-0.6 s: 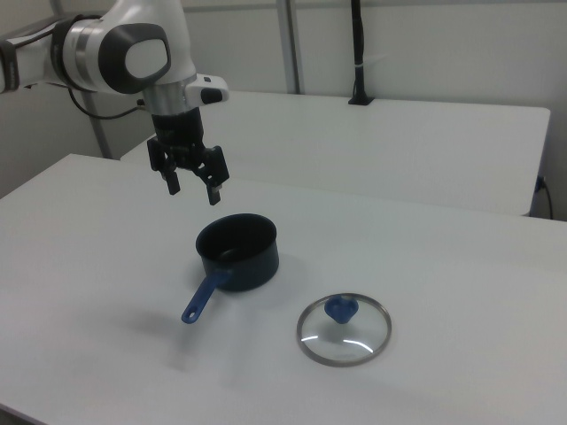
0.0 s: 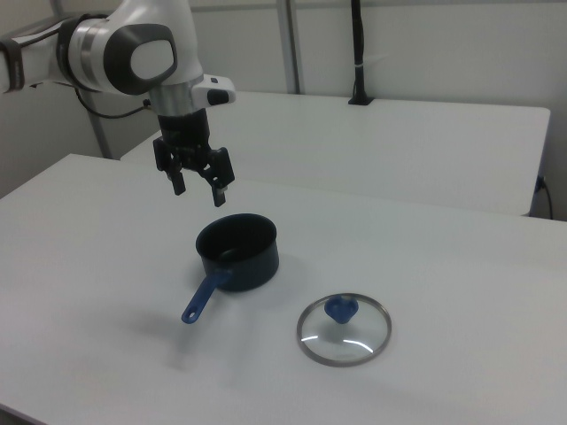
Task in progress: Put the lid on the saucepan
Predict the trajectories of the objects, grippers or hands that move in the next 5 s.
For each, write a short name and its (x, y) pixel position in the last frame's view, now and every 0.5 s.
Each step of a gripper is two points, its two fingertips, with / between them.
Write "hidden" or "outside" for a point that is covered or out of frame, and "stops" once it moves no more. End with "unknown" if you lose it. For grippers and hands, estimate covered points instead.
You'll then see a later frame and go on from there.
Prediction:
glass lid with blue knob: (344, 328) (344, 328) (344, 328) (344, 328) (344, 328) (344, 327) (344, 326) (343, 326) (342, 326) (340, 326) (314, 292)
gripper: (220, 204)/(184, 194) (219, 204)/(183, 194) (226, 207)/(190, 197) (304, 250)/(264, 238) (361, 300)/(318, 288) (373, 313)/(331, 303) (371, 310)/(329, 300) (361, 309)/(320, 300) (359, 312)/(321, 303) (357, 314)/(328, 307) (361, 289)/(332, 282)

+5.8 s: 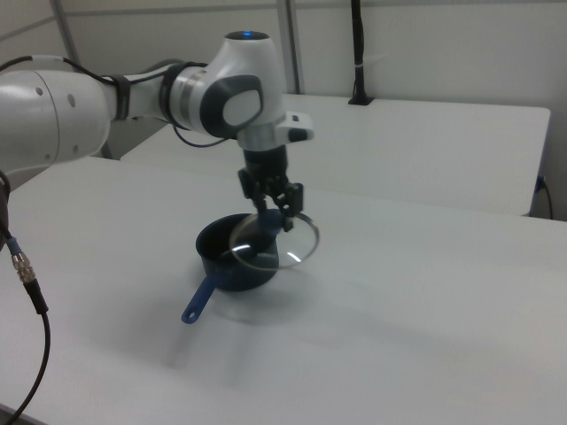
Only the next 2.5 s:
glass lid with blue knob: (274, 239) (247, 234) (228, 231) (232, 233) stops
gripper: (287, 230)/(265, 220) (252, 218)/(230, 211) (240, 223)/(219, 218) (245, 226)/(225, 220) (246, 225)/(227, 219) (253, 221)/(225, 214)

